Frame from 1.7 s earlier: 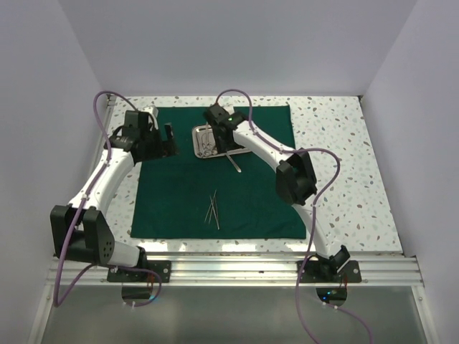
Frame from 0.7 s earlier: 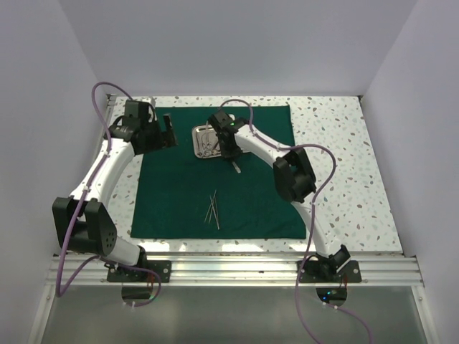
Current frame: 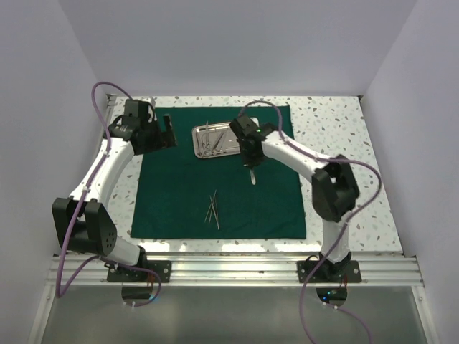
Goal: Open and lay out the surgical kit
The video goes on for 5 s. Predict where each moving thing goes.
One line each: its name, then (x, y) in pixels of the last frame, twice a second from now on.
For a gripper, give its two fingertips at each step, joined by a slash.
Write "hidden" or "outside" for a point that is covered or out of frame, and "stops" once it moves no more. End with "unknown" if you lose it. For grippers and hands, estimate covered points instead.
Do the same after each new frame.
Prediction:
steel scalpel handle: (250, 168) (264, 191) (273, 206) stops
steel tweezers: (218, 140) (218, 140) (218, 140) (218, 140) (218, 140) (218, 140) (218, 140) (218, 140) (215, 124) (204, 154) (202, 191)
robot's left gripper: (153, 149)/(176, 143) (157, 143)/(181, 137) (183, 123)/(206, 120) (205, 132)/(226, 133) (217, 135)/(235, 136) (222, 135)/(231, 136) (221, 135)/(223, 135) (221, 133)/(221, 133) (219, 111)/(219, 111) (206, 135)/(207, 135) (203, 183)/(204, 182)
robot's right gripper: (251, 165)/(251, 165) (273, 205)/(273, 205) (260, 193)/(284, 192) (266, 175)/(292, 173) (269, 174)/(294, 171) (269, 173)/(293, 169) (268, 172)/(292, 168) (268, 171)/(291, 166) (268, 170)/(291, 166) (256, 157)/(279, 154) (241, 152)/(263, 150)

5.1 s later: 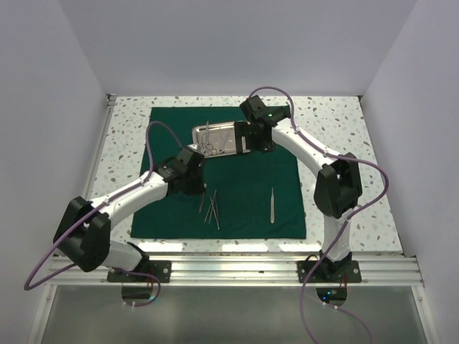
steel tweezers: (202, 199) (216, 213) stops
steel scalpel handle: (224, 140) (224, 140) (224, 140) hidden hidden hidden hidden (238, 141) stops
robot's left gripper: (204, 191)/(205, 191) (208, 198)/(220, 196) (193, 158)/(210, 154) (177, 160)/(194, 156) (168, 165)/(184, 160) (163, 166)/(179, 163) (164, 167)/(180, 163) (166, 168)/(181, 164) (169, 168)/(183, 165) (176, 161)/(190, 158) (192, 127)/(205, 124)
robot's right gripper: (241, 153)/(262, 152) (242, 162)/(263, 161) (219, 131)/(237, 132) (217, 140)/(231, 141) (215, 148)/(226, 147) (224, 151)/(226, 150) (233, 151)/(234, 151) (239, 146)/(241, 146) (248, 141)/(250, 141) (267, 161)/(269, 160) (275, 210)/(276, 210)

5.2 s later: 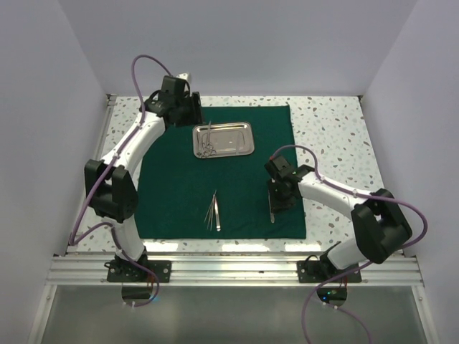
steel scalpel handle: (238, 141) (238, 141) (238, 141) (238, 141) (238, 141) hidden hidden hidden hidden (276, 206) (276, 206)
robot's left gripper: (191, 123)/(204, 121) (186, 132)/(200, 131) (180, 144)/(194, 142) (177, 147)/(191, 145) (176, 146)/(189, 144) (169, 152)/(183, 149) (168, 154)/(181, 151) (168, 152)/(189, 147) (185, 145)/(207, 143) (190, 134)/(211, 132) (201, 144)/(214, 144)
robot's right gripper: (272, 211)/(275, 210) (250, 162)/(267, 160) (231, 148)/(243, 146) (236, 149)/(247, 148) (235, 152)/(244, 151) (238, 151)/(241, 151) (241, 150)/(242, 150) (256, 152)/(257, 151) (273, 202)/(275, 202) (267, 210)/(288, 207) (269, 197)/(290, 193)

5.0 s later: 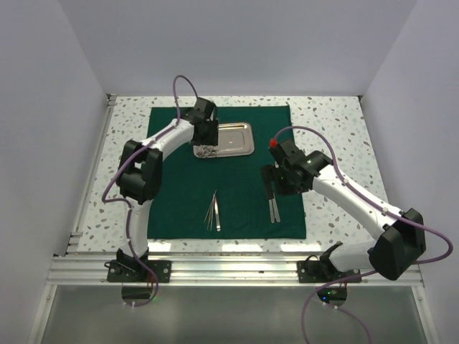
steel scissors: (204, 144) (204, 144) (204, 144) (202, 142) (198, 139) (194, 136) (177, 183) (174, 203) stops
robot's left gripper: (201, 144)/(214, 144) (200, 147)/(210, 146) (197, 146)/(207, 146) (202, 144)/(204, 144) (204, 143)/(204, 143) (199, 135)/(199, 135) (177, 187)/(177, 187) (166, 203)/(180, 201) (187, 137)/(200, 137) (205, 130)/(216, 131) (210, 132)/(211, 132)
robot's right gripper: (268, 197)/(290, 193) (272, 198)/(293, 193) (272, 199)/(293, 193) (270, 196)/(290, 190) (268, 193)/(288, 187) (264, 186)/(284, 180) (260, 187)/(280, 181) (260, 187)/(279, 181) (264, 182)/(284, 177) (271, 179)/(291, 175) (267, 174)/(287, 170)

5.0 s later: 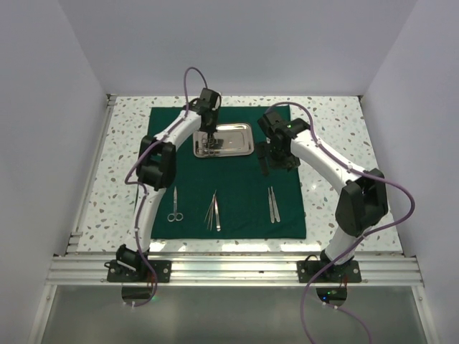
steel scissors: (209, 133) (207, 132) (180, 153) (172, 189) (173, 204) stops
ring-handled steel forceps: (207, 143) (207, 143) (207, 143) (207, 143) (206, 143) (206, 143) (204, 142) (199, 141) (194, 140) (184, 154) (168, 208)
robot's left gripper: (210, 132)/(211, 132) (207, 130)/(207, 130) (185, 128)/(185, 128) (169, 198)/(169, 198) (175, 164)/(187, 164) (201, 128)/(209, 128) (205, 129)/(209, 129) (206, 130)/(206, 130) (204, 131)/(204, 131) (186, 138)/(186, 138) (169, 192)/(169, 192)
robot's right gripper: (267, 174)/(287, 170) (267, 175)/(287, 171) (263, 175)/(283, 172) (257, 179)/(276, 176) (259, 180)/(280, 176) (269, 177)/(291, 173) (274, 181)/(295, 177) (272, 179)/(293, 175) (271, 179)/(292, 175) (267, 179)/(288, 175) (263, 178)/(284, 176)

